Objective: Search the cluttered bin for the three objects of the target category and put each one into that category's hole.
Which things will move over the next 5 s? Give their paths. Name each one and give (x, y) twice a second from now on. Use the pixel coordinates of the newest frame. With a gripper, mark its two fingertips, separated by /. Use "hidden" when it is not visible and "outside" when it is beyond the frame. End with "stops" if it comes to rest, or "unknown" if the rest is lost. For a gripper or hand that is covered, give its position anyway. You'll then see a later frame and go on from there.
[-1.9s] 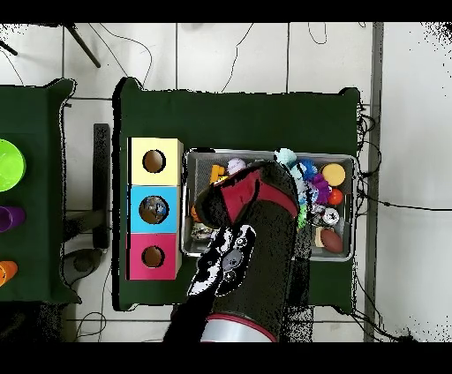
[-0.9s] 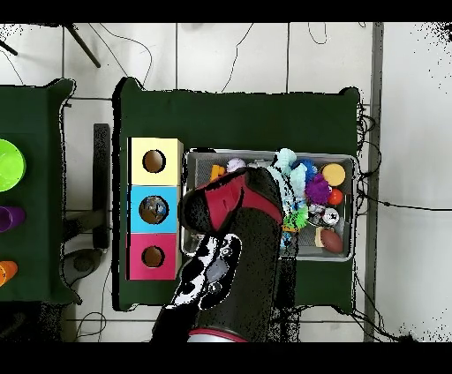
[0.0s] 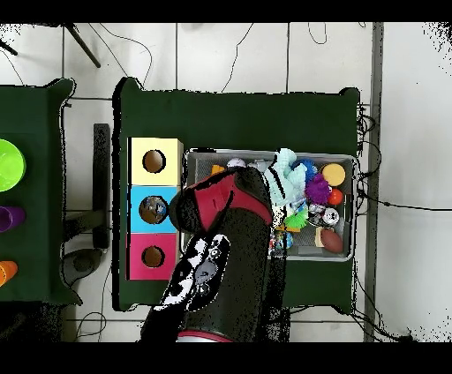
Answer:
gripper: (275, 209)/(275, 209) (274, 209)/(274, 209) (267, 206)/(279, 211) (267, 206)/(280, 211) (273, 206)/(286, 211) (279, 202)/(292, 206) (285, 198)/(298, 203) (285, 197)/(298, 201) (284, 198)/(297, 202) (287, 200)/(300, 204) (290, 201)/(303, 204)

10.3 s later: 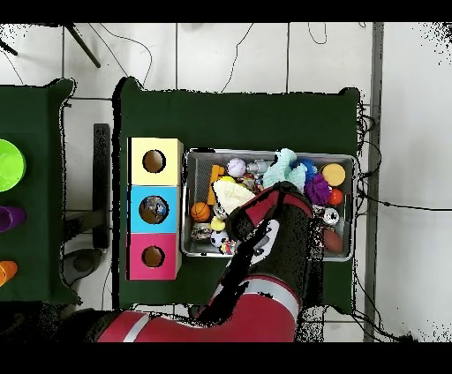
gripper: (299, 201)/(303, 202) (298, 201)/(302, 202) (298, 197)/(301, 198) (302, 189)/(306, 190) (303, 188)/(307, 189) (300, 198)/(304, 199) (289, 202)/(293, 203) (278, 203)/(282, 204) (271, 206)/(275, 208) (266, 210)/(270, 211) (263, 212)/(266, 214)

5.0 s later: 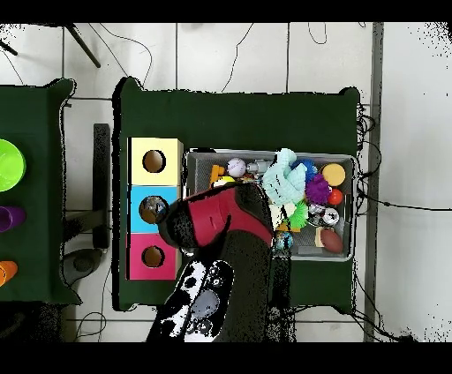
crumpled printed paper ball: hidden hidden hidden hidden hidden hidden (190, 194) (175, 192) (163, 191) (156, 192) (154, 193)
gripper: (263, 212)/(266, 214) (252, 215)/(256, 216) (240, 219)/(244, 221) (231, 213)/(234, 215) (220, 206)/(224, 208) (208, 199)/(211, 201) (193, 195)/(196, 196) (178, 190)/(181, 192) (164, 190)/(167, 192) (154, 193)/(157, 195) (152, 194)/(155, 196)

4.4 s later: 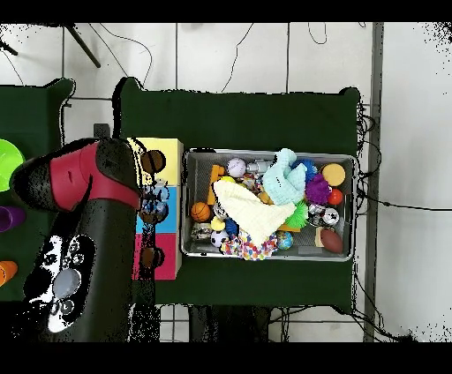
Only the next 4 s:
gripper: (155, 193)/(158, 195) (152, 194)/(155, 196) (152, 194)/(155, 196) (151, 191)/(154, 193) (156, 188)/(159, 190) (159, 187)/(162, 189) (155, 185)/(158, 187) (150, 185)/(153, 187) (151, 188)/(154, 189)

